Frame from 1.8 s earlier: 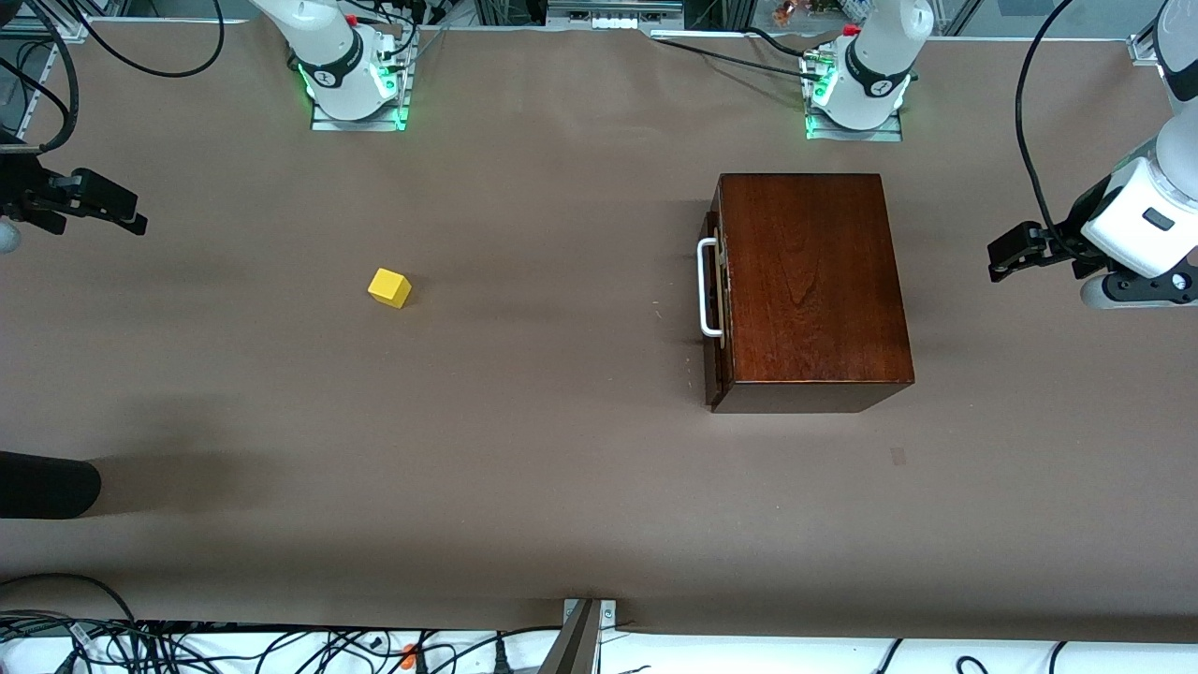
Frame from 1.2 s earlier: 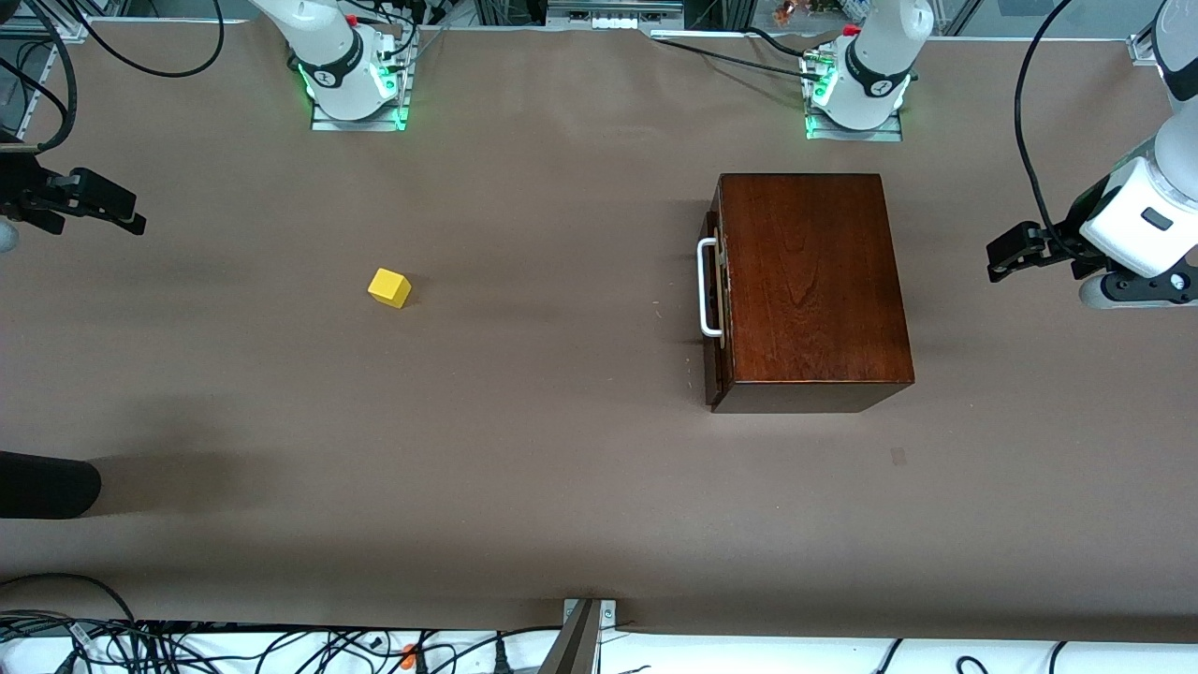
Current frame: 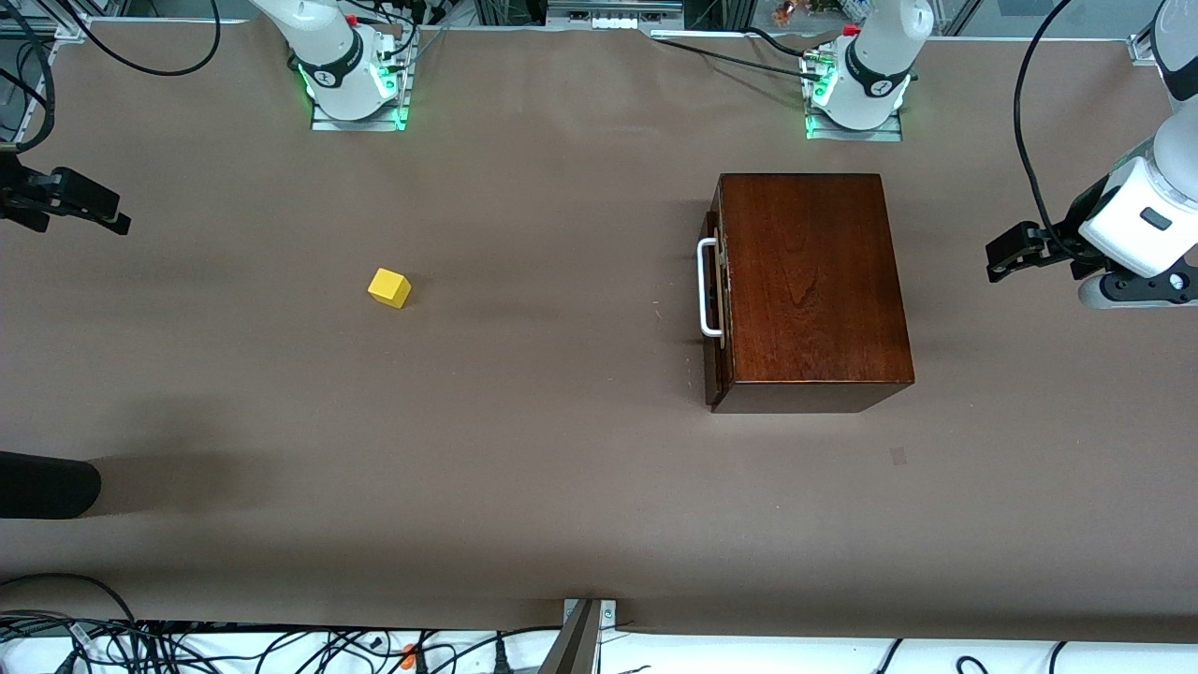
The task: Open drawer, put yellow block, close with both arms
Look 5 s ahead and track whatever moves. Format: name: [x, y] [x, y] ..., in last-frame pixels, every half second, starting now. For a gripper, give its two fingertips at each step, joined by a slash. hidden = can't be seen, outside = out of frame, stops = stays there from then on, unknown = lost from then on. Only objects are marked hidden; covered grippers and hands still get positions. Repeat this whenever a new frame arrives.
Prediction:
robot's left gripper: [993, 275]/[1071, 272] [993, 275]/[1071, 272] [993, 275]/[1071, 273] [982, 273]/[1061, 273] [979, 270]/[1060, 271] [990, 271]/[1072, 275] [979, 266]/[1060, 271] [887, 255]/[964, 257] [750, 242]/[820, 239] [646, 225]/[706, 227] [647, 253]/[703, 255]

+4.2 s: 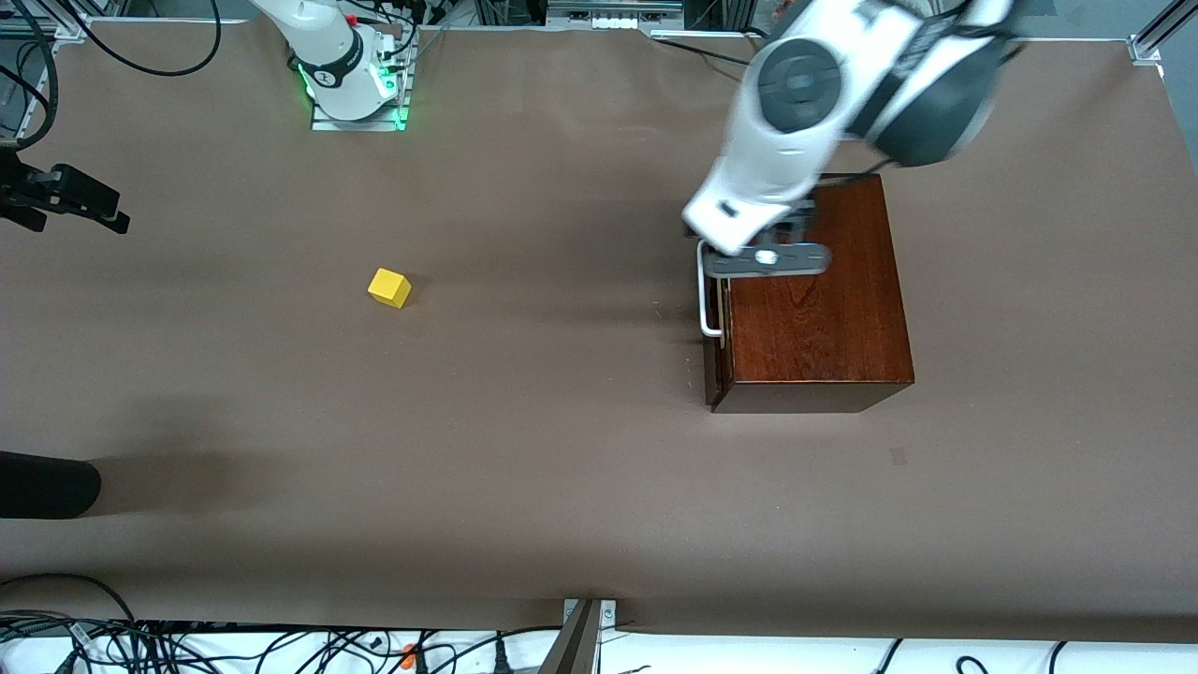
wooden drawer with white handle: [790, 288] [790, 288] [790, 288] [790, 288] [790, 288] [790, 288] [788, 288] [782, 288] [772, 288] [757, 288] [737, 288]
robot's left gripper: [709, 238]/[775, 234] [636, 232]/[693, 235] [646, 260]/[701, 263] [647, 282]/[701, 284] [653, 287]/[706, 289] [653, 287]/[705, 289] [651, 284]/[703, 286] [645, 281]/[696, 283] [631, 277]/[683, 278] [619, 276]/[670, 278] [595, 265]/[646, 266]

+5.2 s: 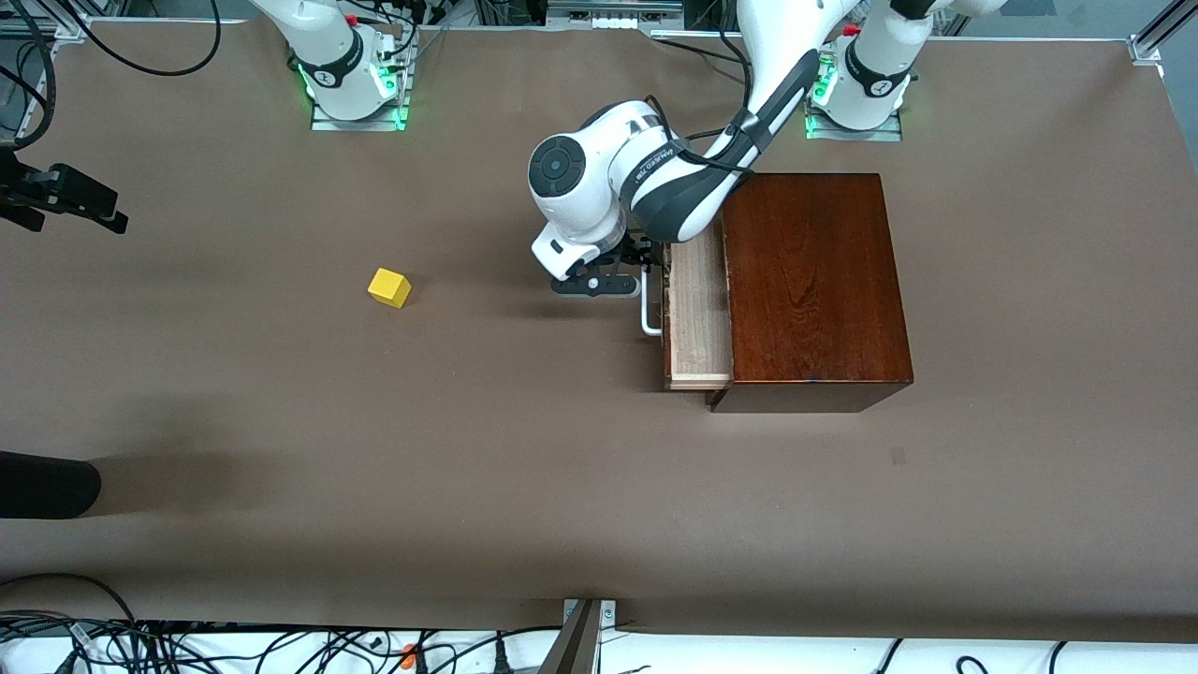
wooden drawer with white handle: [732, 288] [728, 288] [717, 288] [706, 288] stops
robot's left gripper: [593, 265]/[644, 266] [592, 266]/[642, 265] [583, 266]/[633, 265] [569, 263]/[619, 263] [556, 257]/[607, 259] [545, 256]/[596, 259] [526, 211]/[584, 214] [647, 206]/[717, 202] [900, 218]/[976, 217] [1000, 213]/[1075, 214] [979, 226]/[1050, 227]
robot's right gripper: [44, 224]/[121, 226] [44, 224]/[121, 226] [44, 224]/[121, 226] [43, 224]/[120, 226] [43, 224]/[120, 226] [42, 224]/[119, 226] [54, 230]/[129, 233] [149, 245]/[216, 255] [280, 222]/[340, 239] [322, 246]/[373, 261] [361, 274]/[403, 287]

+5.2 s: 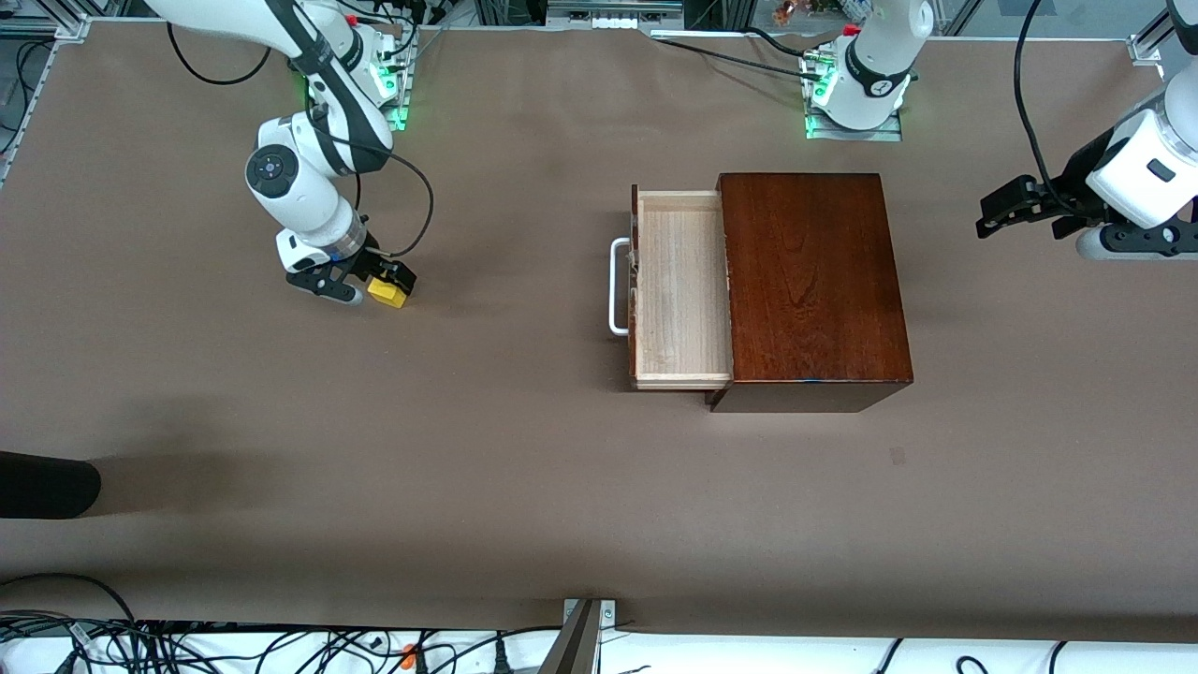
yellow block: [389, 288] [389, 288] [351, 293] [429, 243] [563, 210] [653, 225] [672, 248] [671, 255] stops
robot's left gripper: [981, 231]/[1052, 232] [992, 247]/[1063, 247] [990, 246]/[1061, 247] [973, 242]/[1047, 246] [975, 242]/[1049, 246] [972, 241]/[1046, 246] [969, 241]/[1044, 245] [967, 240]/[1041, 245] [929, 232]/[1004, 242] [881, 232]/[952, 247] [765, 199]/[836, 212]
robot's right gripper: [366, 279]/[407, 291] [380, 292]/[405, 299] [338, 292]/[367, 300] [377, 236]/[408, 254] [566, 194]/[584, 222] [670, 209]/[675, 240] [673, 244]/[673, 273] [671, 243]/[671, 291] [582, 235]/[598, 293] [394, 254]/[442, 301] [157, 244]/[225, 266]

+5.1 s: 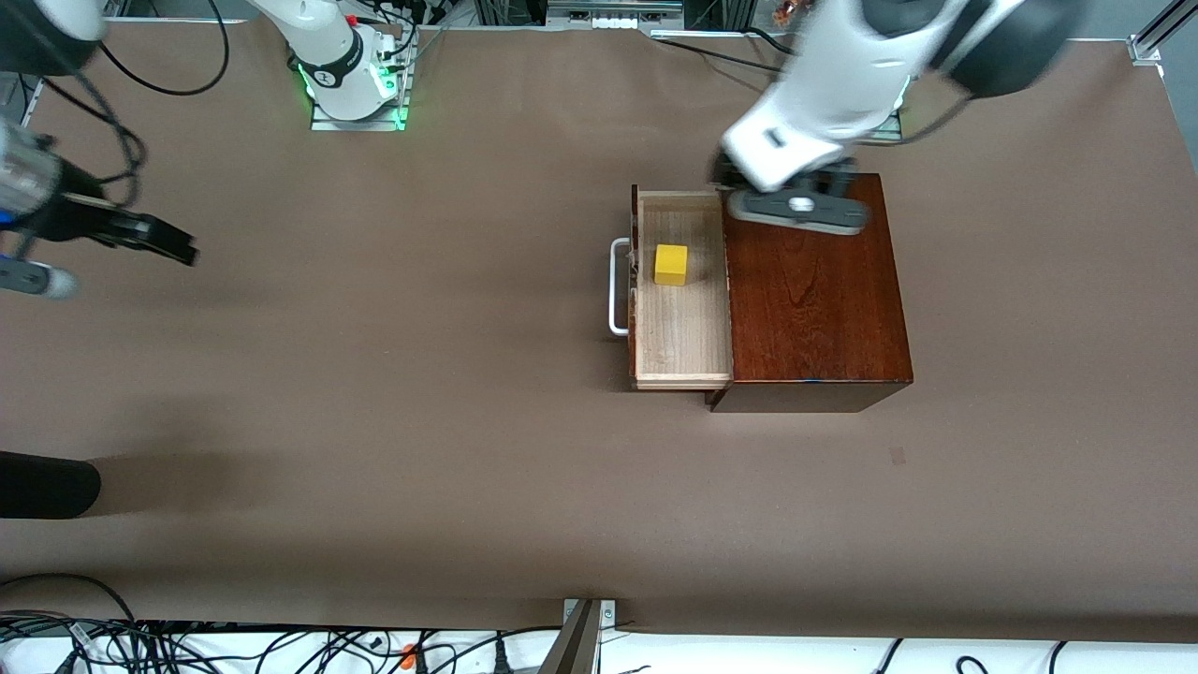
yellow block: [670, 264] [670, 264] [670, 264] [670, 264] [673, 265] [678, 266] [684, 268] [698, 268] hidden hidden hidden
wooden drawer with white handle: [700, 288] [700, 288] [700, 288] [700, 288] [703, 289] [708, 291] [714, 292] [733, 292] [785, 290] stops
robot's left gripper: [727, 194]/[795, 205] [597, 211]/[657, 214] [592, 214]/[605, 215] [613, 248]/[614, 248] [622, 260]/[623, 260] [626, 266]/[627, 266] [638, 270]/[639, 270] [655, 273]/[656, 274] [710, 306]/[711, 306] [711, 308]/[721, 310] [722, 254]/[781, 258]
robot's right gripper: [122, 241]/[192, 258] [57, 226]/[133, 231] [62, 226]/[138, 229] [64, 225]/[140, 228] [63, 227]/[139, 229] stops

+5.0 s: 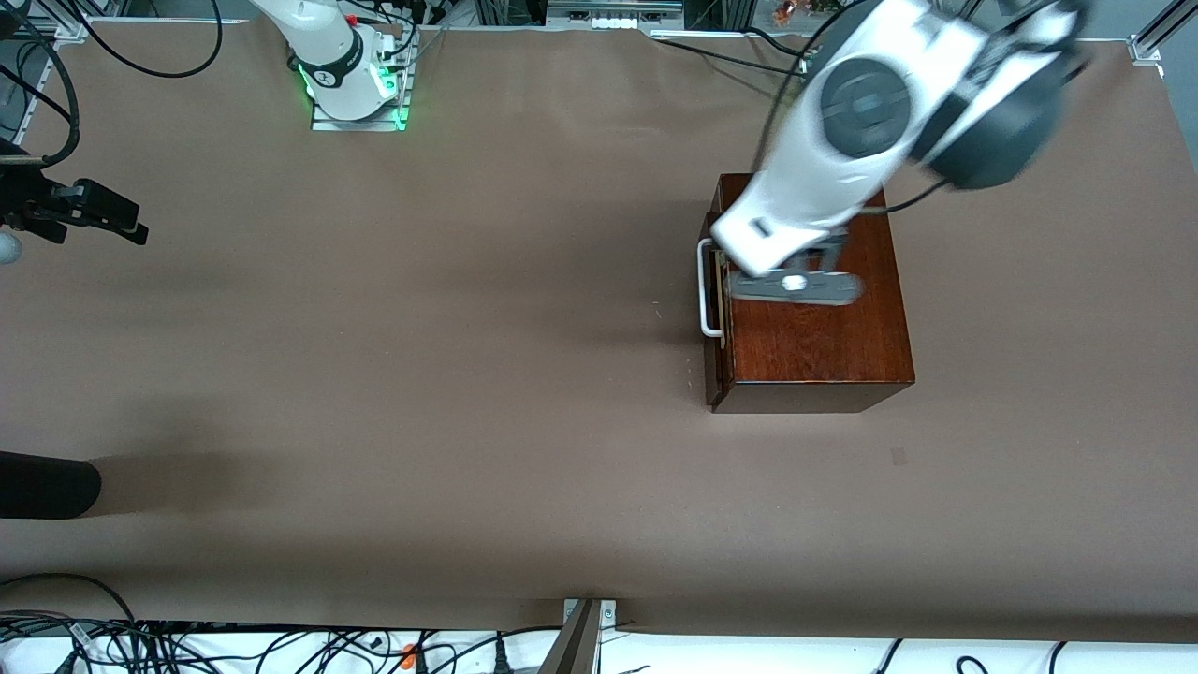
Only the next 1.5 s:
robot's left gripper: [730, 254]/[792, 258] [925, 258]/[1001, 260] [995, 254]/[1069, 253] [981, 258]/[1053, 257]

